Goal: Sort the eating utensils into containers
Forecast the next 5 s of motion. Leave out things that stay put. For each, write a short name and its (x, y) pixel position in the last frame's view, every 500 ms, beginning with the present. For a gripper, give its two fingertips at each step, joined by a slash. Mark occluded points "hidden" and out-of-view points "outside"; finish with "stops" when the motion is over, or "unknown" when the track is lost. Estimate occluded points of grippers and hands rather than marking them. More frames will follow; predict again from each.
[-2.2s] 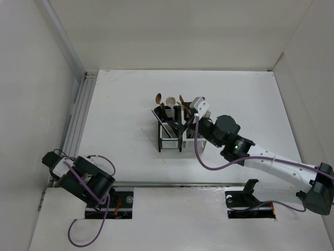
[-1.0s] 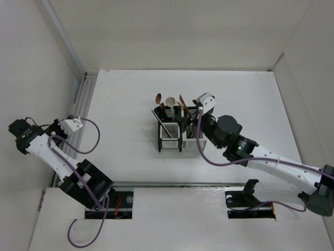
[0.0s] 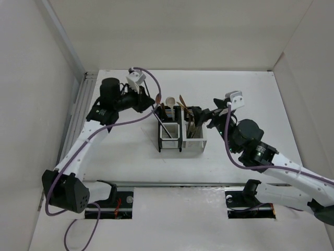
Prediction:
black chopstick: (149, 95) (167, 111) (165, 127) (163, 124) (163, 124) (163, 124) (163, 124) (163, 124) (163, 124) (163, 124) hidden
white chopstick: (153, 145) (153, 145) (153, 145) (153, 145) (153, 145) (153, 145) (153, 145) (148, 152) (147, 154) (145, 157) (145, 157)
left gripper: (154, 101)/(152, 104) (172, 117)/(170, 120) (172, 126)/(168, 132) (148, 102)/(137, 93) (114, 116)/(98, 103) (102, 121)/(85, 106) (104, 121)/(86, 106) (105, 121)/(87, 105) (110, 122)/(80, 114) (120, 138)/(99, 123) (126, 157)/(113, 127)
right gripper: (197, 124)/(195, 109) (192, 131)/(192, 116) (191, 131)/(190, 116) (170, 126)/(168, 114) (146, 141)/(136, 128) (141, 149)/(130, 136) (141, 148)/(133, 136) (143, 152)/(135, 140) (147, 157)/(137, 145) (147, 162)/(137, 149) (148, 155)/(136, 138)

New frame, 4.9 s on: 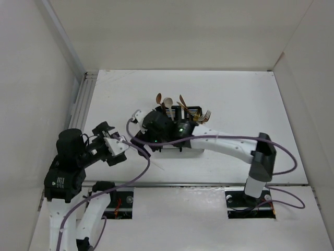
white chopstick: (145, 157) (145, 157) (145, 157) hidden hidden hidden hidden (175, 143) (180, 128) (179, 115) (175, 126)
left gripper: (126, 158)/(113, 126) (130, 154)/(119, 130) (143, 157)/(149, 136) (143, 166)/(155, 149) (144, 163)/(154, 152) (145, 159)/(148, 156) (147, 157)/(149, 155) (156, 148)/(158, 146) (176, 130)/(178, 127) (176, 121)/(177, 117) (174, 130)/(174, 124)
right gripper: (147, 157)/(134, 141) (162, 145)/(153, 125) (209, 128)/(202, 111) (220, 127)/(213, 111) (223, 128)/(215, 111) (231, 131)/(222, 112) (236, 132)/(227, 113) (231, 132)/(222, 113) (222, 129)/(214, 111) (218, 127)/(211, 110) (215, 125)/(208, 109)

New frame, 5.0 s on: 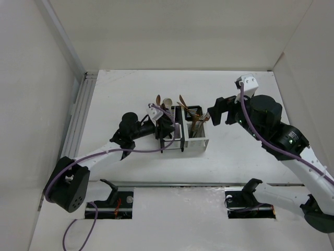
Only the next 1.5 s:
left gripper: (173, 131)/(174, 124) (161, 117)/(162, 105) (114, 107)/(83, 106) (97, 106)/(57, 110)
right gripper: (215, 125)/(208, 109) (211, 115)/(206, 104) (237, 94)/(245, 94) (242, 87)/(252, 89)

